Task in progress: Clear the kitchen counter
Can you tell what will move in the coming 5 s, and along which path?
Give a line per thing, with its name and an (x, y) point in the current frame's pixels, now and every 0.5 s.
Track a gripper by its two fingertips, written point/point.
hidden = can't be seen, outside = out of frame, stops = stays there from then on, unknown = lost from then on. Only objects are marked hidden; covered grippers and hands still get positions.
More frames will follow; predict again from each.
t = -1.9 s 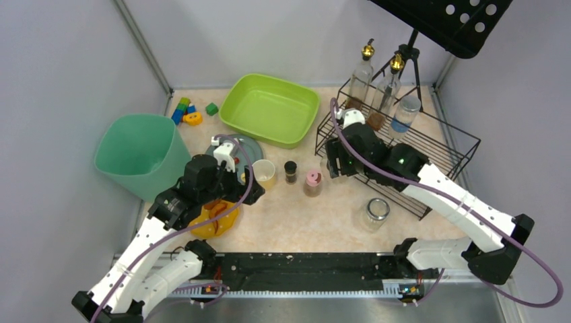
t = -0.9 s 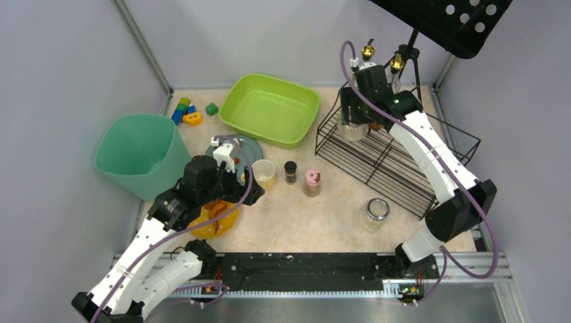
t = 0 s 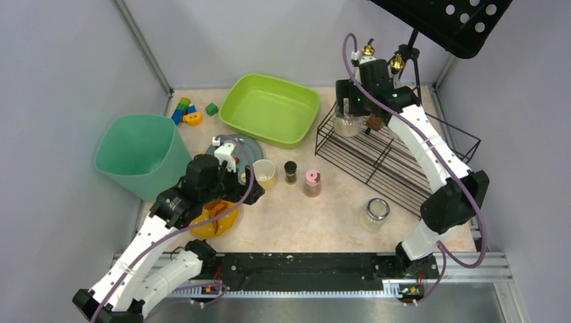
glass jar with silver lid: (375, 214) (375, 214) (375, 214) (375, 214) (375, 214) (375, 214) (374, 214) (371, 210) (358, 181) (358, 148) (374, 132)
robot's right gripper: (338, 110)/(362, 108) (356, 127)/(383, 123) (369, 178)/(395, 177) (370, 202)/(396, 204) (364, 210)/(390, 213) (365, 207)/(391, 209) (366, 208)/(388, 209) (365, 206)/(385, 207) (347, 176)/(368, 176) (354, 140)/(376, 140) (371, 127)/(393, 127)

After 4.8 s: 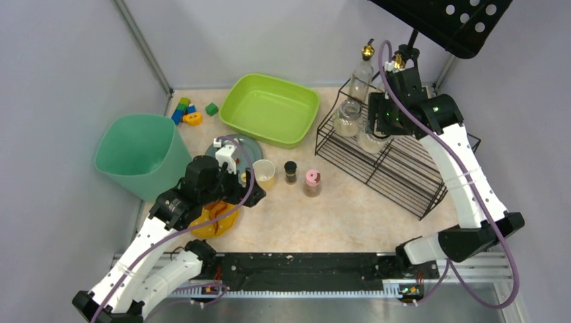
spice shaker with pink lid: (312, 183) (312, 183) (312, 183) (312, 183) (312, 183) (312, 183) (312, 183) (312, 183) (312, 183) (315, 179) (333, 162)
robot's right gripper: (369, 128)/(392, 129) (369, 124)/(390, 125) (367, 126)/(388, 127) (361, 122)/(390, 124) (328, 133)/(356, 127) (318, 174)/(343, 166) (301, 176)/(325, 168) (301, 180)/(323, 172) (306, 179)/(320, 173) (308, 179)/(320, 174) (325, 158)/(338, 153)

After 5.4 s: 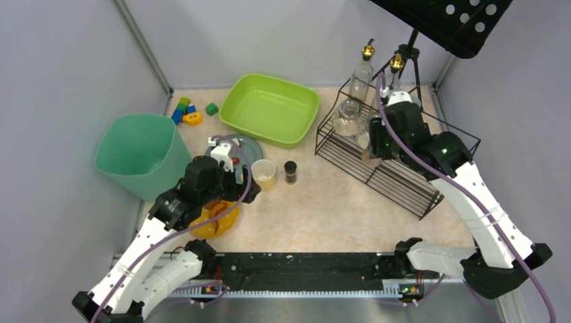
spice shaker with pink lid: (374, 151) (384, 147) (394, 144) stops
robot's right gripper: (372, 146)/(387, 144) (397, 135)/(413, 136) (391, 137)/(406, 139) (386, 137)/(410, 139) (379, 127)/(407, 129) (337, 135)/(364, 128) (305, 165)/(327, 157) (287, 169)/(307, 161) (279, 168)/(298, 161) (283, 170)/(298, 163) (284, 171)/(293, 166)

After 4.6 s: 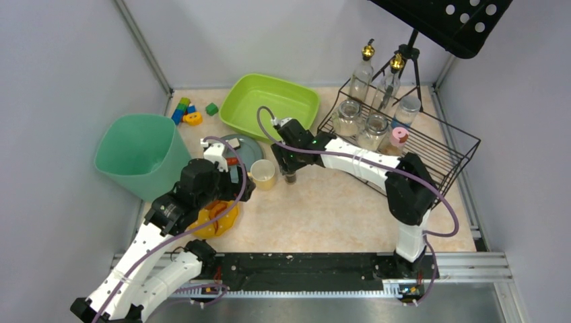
pepper shaker with black lid: (291, 172) (293, 170) (326, 160) (379, 147) (407, 148) (420, 153) (419, 157) (419, 157) (419, 157) hidden (419, 157)
robot's right gripper: (282, 170)/(296, 163) (285, 171)/(294, 166) (306, 152)/(317, 147) (377, 139)/(390, 139) (406, 142)/(419, 145) (421, 148)/(434, 153) (414, 148)/(431, 155) (409, 146)/(435, 157) (414, 117)/(444, 126) (348, 136)/(374, 133) (290, 171)/(312, 159)

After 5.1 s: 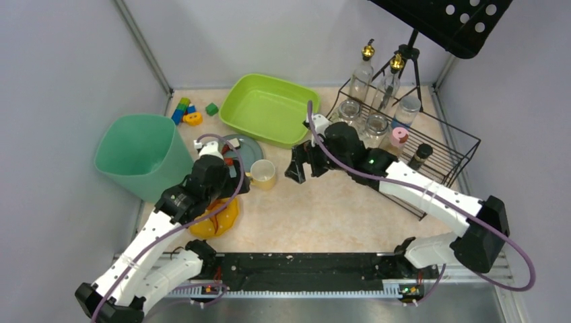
yellow mug: (262, 175) (262, 175) (262, 175) (263, 175) (266, 169) (269, 139) (273, 116) (280, 116) (285, 121) (286, 124) (287, 127)
robot's right gripper: (286, 172)/(307, 161) (268, 170)/(285, 162) (261, 167)/(276, 161) (269, 172)/(274, 169) (273, 171)/(274, 171) (270, 153)/(272, 152) (282, 99)/(284, 98) (289, 117)/(291, 117) (294, 118)/(296, 117) (296, 125)/(298, 124) (290, 126)/(305, 121)

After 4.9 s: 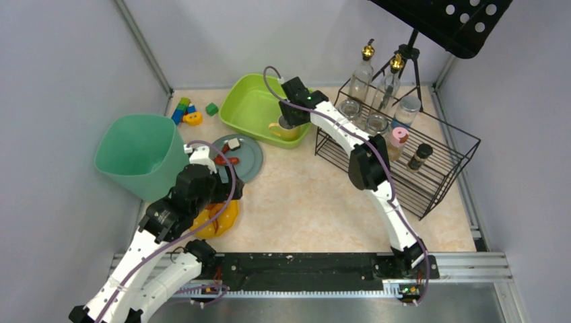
grey-blue plate with food: (234, 160) (234, 160) (234, 160) (234, 160) (234, 160) (234, 160) (234, 160) (234, 160) (242, 164) (263, 177) (282, 191)
robot's left gripper: (215, 185)/(242, 182) (215, 185)/(242, 182) (213, 185)/(240, 181) (205, 184)/(232, 179) (205, 184)/(231, 178) (205, 184)/(232, 179) (206, 184)/(233, 179) (206, 184)/(233, 179) (207, 184)/(233, 179) (209, 185)/(235, 178) (227, 184)/(248, 174)
robot's right gripper: (291, 126)/(304, 121) (288, 114)/(306, 108) (261, 121)/(282, 112) (260, 168)/(278, 165) (251, 168)/(265, 172) (248, 174)/(260, 181) (242, 170)/(251, 177) (247, 174)/(249, 176) (256, 179)/(256, 179) (279, 192)/(280, 193) (301, 208)/(301, 208)

